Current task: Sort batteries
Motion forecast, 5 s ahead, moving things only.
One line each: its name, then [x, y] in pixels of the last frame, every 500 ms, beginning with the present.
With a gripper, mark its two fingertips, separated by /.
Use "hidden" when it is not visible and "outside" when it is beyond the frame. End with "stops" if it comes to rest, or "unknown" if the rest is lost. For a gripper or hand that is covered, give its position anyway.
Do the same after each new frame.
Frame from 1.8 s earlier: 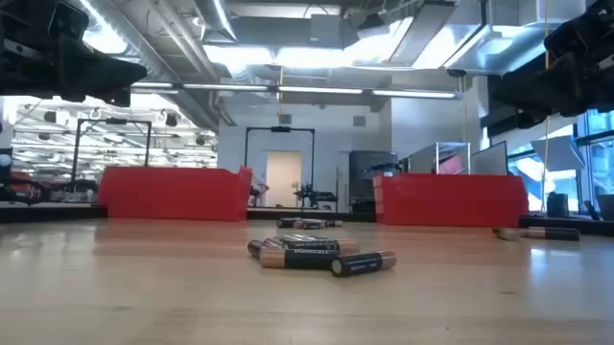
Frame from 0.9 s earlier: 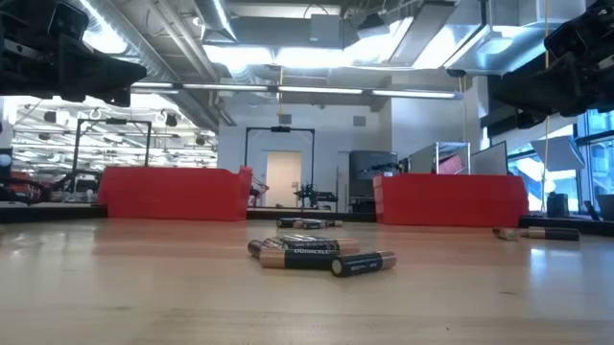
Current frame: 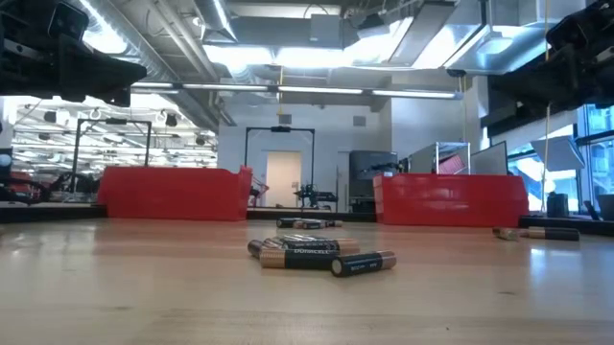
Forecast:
robot's right gripper: [493, 83]/[491, 84] [479, 102]/[478, 103] [483, 171]/[484, 172] [492, 221]/[514, 224] [497, 247]/[508, 246] [517, 168]/[518, 168] outside outside outside [589, 150]/[577, 151] [567, 227]/[560, 221]

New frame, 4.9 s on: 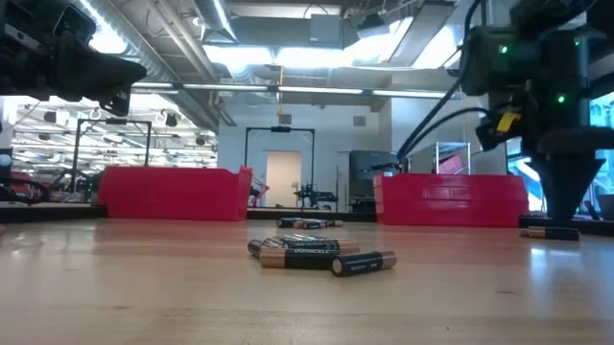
black and copper battery: [554, 234] [551, 234] [536, 201] [508, 135] hidden hidden hidden hidden hidden hidden hidden
robot's right gripper: [565, 222]/[558, 217] [571, 244]/[566, 242] [563, 242]/[561, 241] [549, 106]/[543, 109] outside outside outside outside [453, 50]/[423, 71] [346, 212]/[325, 208] [344, 264]/[327, 254]

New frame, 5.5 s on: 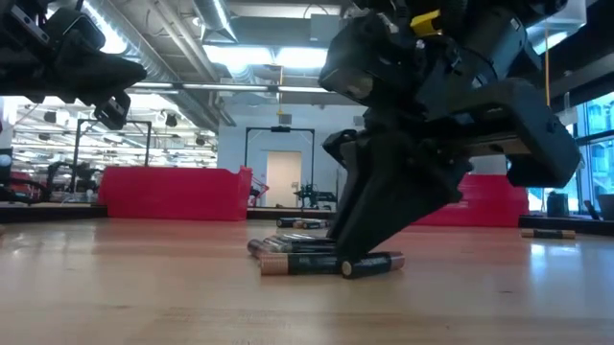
Duracell AAA battery: [302, 264] [313, 275] [332, 295] [397, 329] hidden hidden hidden hidden hidden hidden hidden
Duracell AAA battery: [373, 265] [410, 273] [456, 283] [506, 292] [574, 307] hidden hidden [434, 136] [428, 144] [419, 157] [411, 170]
Duracell AA battery: [325, 252] [474, 82] hidden hidden hidden hidden hidden hidden hidden hidden hidden
robot's right gripper: [341, 252]/[336, 250] [488, 100]/[481, 103] outside outside outside outside/[585, 258] outside [451, 195]/[448, 194] [392, 145]/[391, 145] [404, 165]/[405, 164] [409, 169]/[410, 170]

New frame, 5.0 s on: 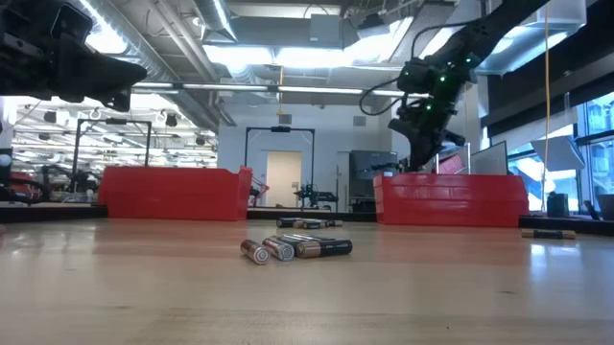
small black and copper battery: [541, 234] [541, 234] [541, 234] [541, 234] [541, 234] [541, 234] [541, 234] [525, 234] [446, 171] hidden hidden
robot's right gripper: [409, 169]/[410, 170] [407, 184]/[409, 184] [404, 181]/[411, 182] [437, 122]/[440, 126] [527, 194]/[524, 198] [532, 219]/[527, 219] [537, 232]/[533, 231] [539, 245]/[538, 245] [396, 137]/[397, 138] [394, 175]/[395, 175] [390, 186]/[396, 188]

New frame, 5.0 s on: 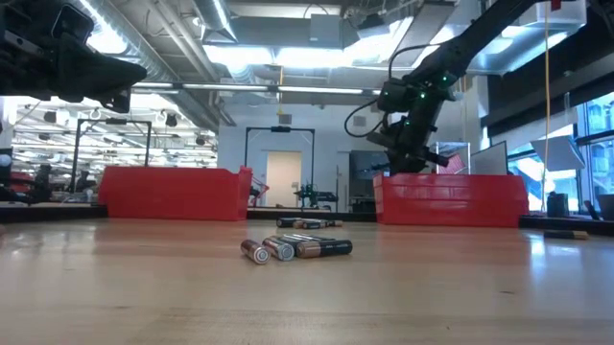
small black and copper battery: [566, 235] [566, 235] [566, 235] [566, 235] [566, 235] [497, 210] [418, 180] [396, 147] hidden hidden hidden
robot's right gripper: [390, 186]/[396, 188] [398, 145]/[404, 146] [462, 140]/[463, 143] [595, 203]/[597, 202] [578, 236]/[582, 228] [568, 246]/[568, 245] [406, 174]/[407, 175] [394, 147]/[395, 147] [403, 170]/[404, 171] [411, 192]/[412, 192] [408, 197]/[416, 199]

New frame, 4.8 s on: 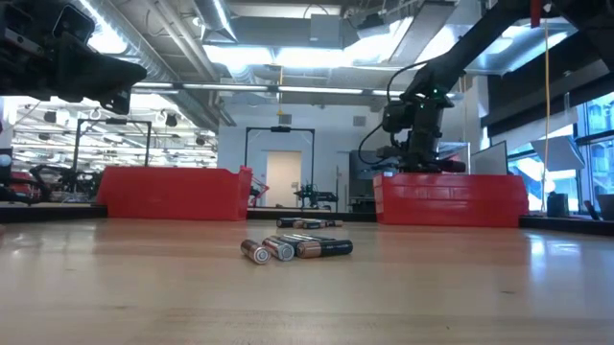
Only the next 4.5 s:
robot's right gripper: [410, 198]/[414, 199] [403, 187]/[416, 190] [404, 113]/[414, 114] [374, 121]/[379, 124] [339, 104]/[336, 120] [380, 216]/[345, 217] [345, 253]/[317, 242] [331, 252]/[318, 245] [335, 246]/[316, 239] [332, 226]/[314, 221]

